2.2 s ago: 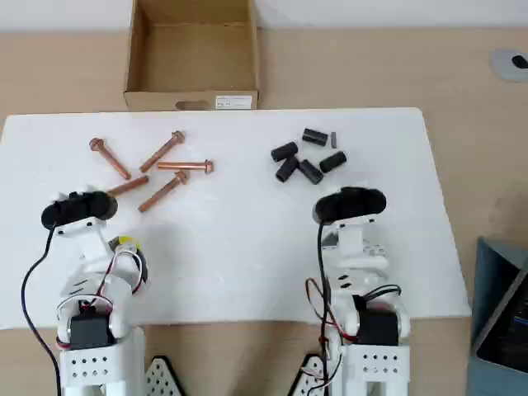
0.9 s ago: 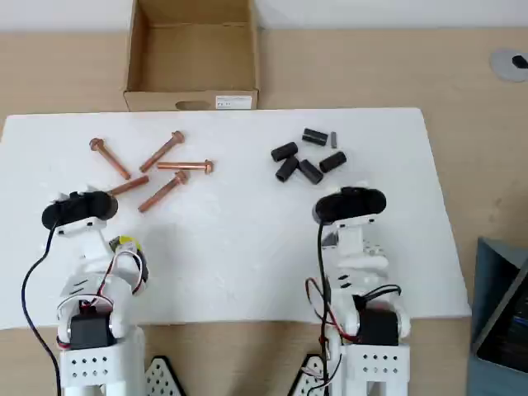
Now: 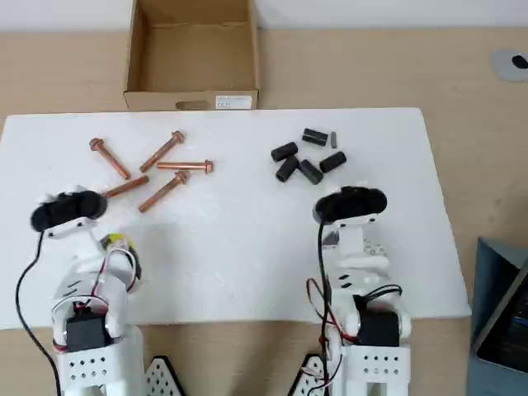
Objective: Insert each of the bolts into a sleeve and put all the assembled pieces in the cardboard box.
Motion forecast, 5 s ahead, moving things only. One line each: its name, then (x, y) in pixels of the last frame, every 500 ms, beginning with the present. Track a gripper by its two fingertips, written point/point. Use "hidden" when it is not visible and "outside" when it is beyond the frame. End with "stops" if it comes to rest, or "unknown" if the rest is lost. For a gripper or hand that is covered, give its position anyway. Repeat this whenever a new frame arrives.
left gripper: (107, 236)/(116, 236) (91, 222)/(99, 221) (74, 208)/(83, 207) (60, 209)/(69, 208) (59, 210)/(68, 209) (60, 210)/(69, 209) (60, 210)/(69, 209) (60, 210)/(69, 209) (60, 210)/(69, 209) (60, 210)/(69, 209) (63, 201)/(72, 200)
right gripper: (346, 229)/(337, 230) (357, 204)/(348, 206) (367, 180)/(358, 181) (359, 140)/(349, 144) (345, 124)/(335, 134) (331, 119)/(322, 136) (320, 124)/(312, 144) (318, 127)/(311, 146) (318, 129)/(312, 145) (320, 126)/(313, 139) (337, 113)/(328, 124)

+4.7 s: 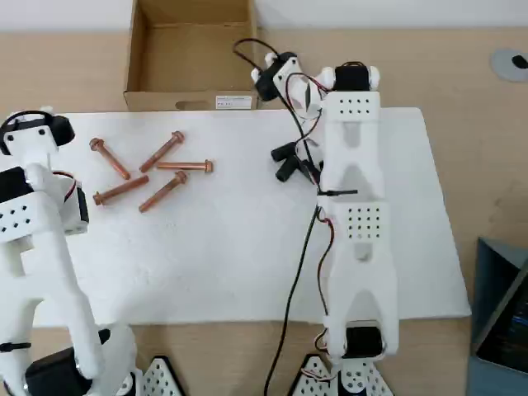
black sleeve: hidden hidden hidden hidden hidden hidden hidden (408, 197) (407, 219) (401, 227) hidden
copper bolt: (163, 151) (163, 151) (163, 151) (163, 151) (163, 151) (163, 151) hidden hidden (133, 186) (134, 205) (139, 208)
left gripper: (60, 210)/(69, 209) (65, 195)/(74, 195) (92, 160)/(103, 163) (134, 144)/(153, 152) (146, 141)/(166, 151) (153, 143)/(173, 153) (159, 146)/(169, 152) (150, 115)/(158, 119) (135, 150)/(145, 151) (129, 189)/(141, 190) (127, 197)/(141, 195)
right gripper: (322, 121)/(315, 134) (347, 107)/(336, 117) (374, 151)/(360, 158) (395, 188)/(379, 192) (401, 198)/(386, 201) (404, 202)/(389, 205) (404, 203)/(389, 206) (415, 198)/(398, 202) (416, 219)/(397, 221) (410, 228)/(390, 229) (353, 215)/(333, 221)

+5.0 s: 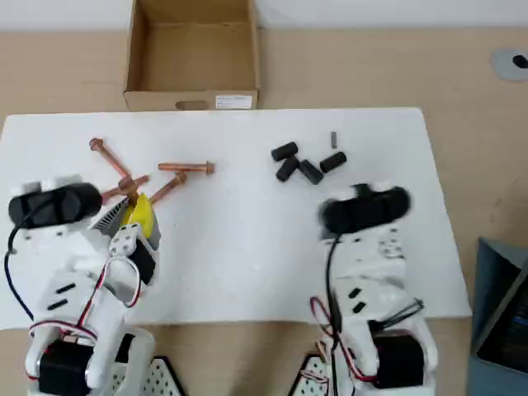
black sleeve: hidden (269, 219) (244, 238) (240, 242) (239, 242) (239, 242) (239, 242) (243, 239) (259, 225) (278, 206) hidden
copper bolt: (139, 208) (143, 200) (182, 197) (207, 208) (219, 211) (228, 225) (237, 238) (243, 239) (260, 226) (278, 205) hidden
left gripper: (127, 197)/(141, 195) (130, 191)/(141, 187) (170, 187)/(184, 183) (194, 198)/(208, 195) (205, 199)/(221, 198) (209, 215)/(231, 216) (214, 230)/(241, 234) (190, 222)/(222, 223) (122, 206)/(130, 206) (114, 242)/(122, 243) (116, 252)/(125, 252)
right gripper: (353, 215)/(333, 221) (280, 216)/(263, 229) (255, 234)/(238, 247) (251, 238)/(235, 252) (250, 238)/(234, 252) (250, 238)/(234, 252) (250, 238)/(234, 252) (253, 235)/(237, 249) (270, 222)/(252, 234) (288, 203)/(268, 215) (276, 124)/(258, 131)

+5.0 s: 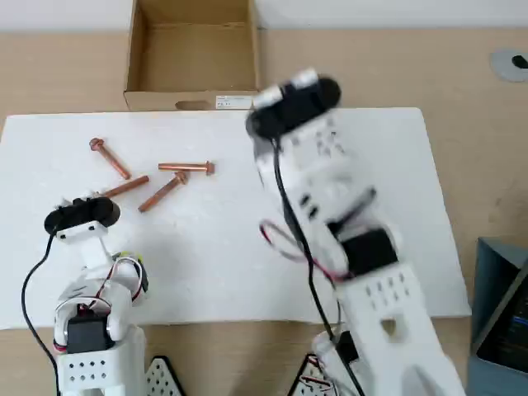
right gripper: (276, 124)/(258, 131) (262, 103)/(246, 109) (249, 81)/(234, 88) (240, 64)/(224, 70) (247, 65)/(227, 73) (258, 70)/(239, 80) (280, 83)/(262, 95) (303, 114)/(288, 127) (306, 147)/(293, 161) (313, 161)/(298, 176) (314, 164)/(299, 179)

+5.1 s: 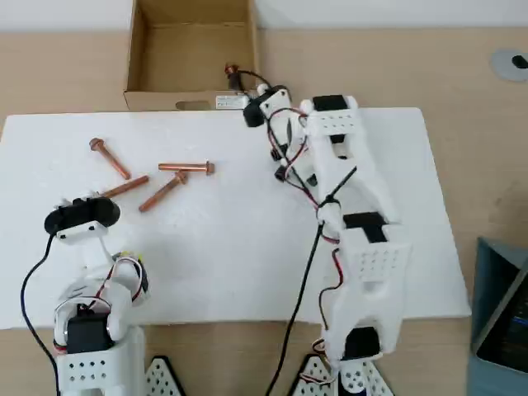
black sleeve: (309, 173) (309, 172) (317, 149) (337, 173) (357, 197) (375, 220) stops
black sleeve: (285, 169) (286, 170) (291, 172) (293, 173) (295, 174) stops
left gripper: (116, 252)/(125, 252) (116, 252)/(125, 252) (116, 252)/(125, 252) (112, 245)/(121, 246) (108, 239)/(117, 239) (104, 230)/(115, 229) (89, 191)/(101, 190) (119, 186)/(134, 191) (141, 177)/(159, 187) (157, 175)/(175, 187) (166, 177)/(182, 191)
right gripper: (314, 165)/(299, 179) (314, 167)/(303, 177) (321, 144)/(309, 153) (344, 169)/(331, 177) (366, 194)/(352, 201) (386, 218)/(370, 224) stops

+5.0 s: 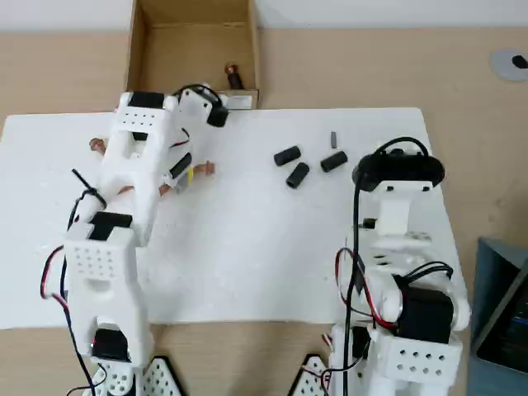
black sleeve: (376, 224) (376, 224) (376, 223) (384, 226) (379, 229) hidden (290, 231) (249, 231) (225, 240) (222, 243) (222, 243)
copper bolt: (163, 191) (170, 193) (167, 162) (169, 158) (155, 196) (152, 219) (155, 221) (159, 200) (183, 203) (198, 213) (201, 219)
left gripper: (166, 177)/(182, 191) (173, 184)/(181, 191) (167, 153)/(177, 158) (167, 144)/(178, 147) (150, 179)/(162, 180) (140, 201)/(155, 199) (137, 207)/(154, 203) (135, 191)/(153, 182) (160, 191)/(178, 184) (176, 197)/(195, 192) (178, 202)/(198, 198)
right gripper: (388, 221)/(372, 228) (388, 221)/(372, 228) (388, 220)/(372, 227) (393, 222)/(374, 227) (386, 223)/(367, 227) (354, 217)/(334, 224) (307, 220)/(288, 230) (255, 222)/(237, 236) (233, 229)/(214, 245) stops

